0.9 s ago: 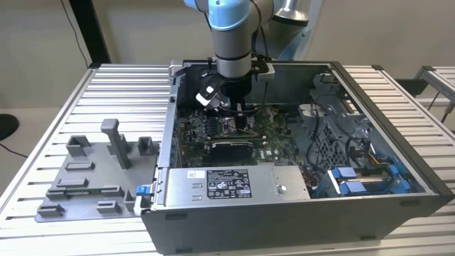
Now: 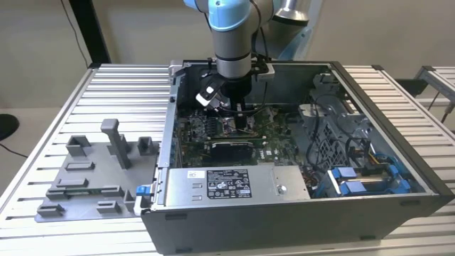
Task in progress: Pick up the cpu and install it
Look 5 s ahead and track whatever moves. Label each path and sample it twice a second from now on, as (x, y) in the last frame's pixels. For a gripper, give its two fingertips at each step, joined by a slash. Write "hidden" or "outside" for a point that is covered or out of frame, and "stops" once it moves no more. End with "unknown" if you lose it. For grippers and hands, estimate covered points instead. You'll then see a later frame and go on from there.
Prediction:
gripper: (238, 127)/(238, 127) (238, 127)/(238, 127) (238, 127)/(238, 127) (238, 127)/(238, 127) (240, 135)/(235, 113) (240, 133)/(236, 111) (241, 127)/(236, 106) (242, 121)/(237, 99) (243, 117)/(238, 95) (240, 109)/(240, 109) (240, 109)/(240, 109)

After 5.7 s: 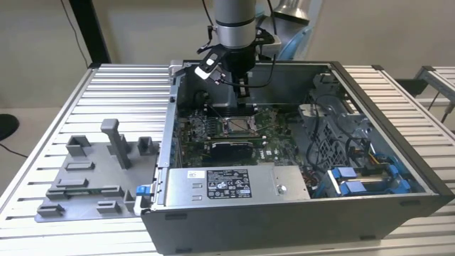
gripper: (240, 108)/(240, 108) (240, 108)/(240, 108) (240, 107)/(240, 107) (241, 108)/(241, 108) (246, 108)/(246, 108) (253, 108)/(253, 108) (260, 108)/(260, 108) (267, 108)/(267, 108) (275, 108)/(275, 108) stops

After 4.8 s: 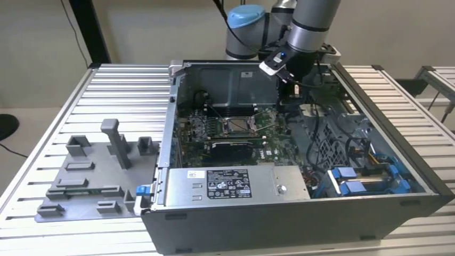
gripper: (279, 110)/(279, 110) (278, 110)/(278, 110) (281, 111)/(281, 111) (282, 111)/(282, 111) (281, 114)/(281, 114) (281, 116)/(281, 116) (280, 118)/(280, 118) (279, 120)/(279, 120) (277, 120)/(277, 120) stops

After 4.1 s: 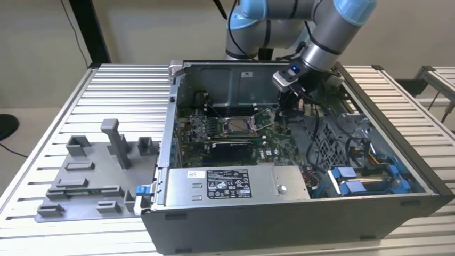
metal CPU socket load plate: (264, 119) (263, 119) (263, 119) (262, 118) (260, 118) (257, 117) (254, 117) (251, 117) (245, 120) (239, 124) (239, 124)
gripper: (276, 120)/(276, 120) (274, 120)/(274, 120) (274, 119)/(274, 119) (272, 119)/(272, 119) (268, 119)/(268, 119) (263, 119)/(263, 119) (258, 119)/(258, 119) (254, 119)/(254, 119) (251, 119)/(251, 119) (248, 119)/(248, 119) (242, 119)/(242, 119)

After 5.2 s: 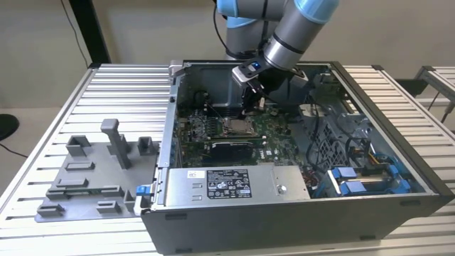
gripper: (240, 119)/(240, 119) (231, 120)/(231, 120) (227, 120)/(227, 120) (226, 120)/(226, 120) (228, 121)/(228, 121) (224, 121)/(224, 121) stops

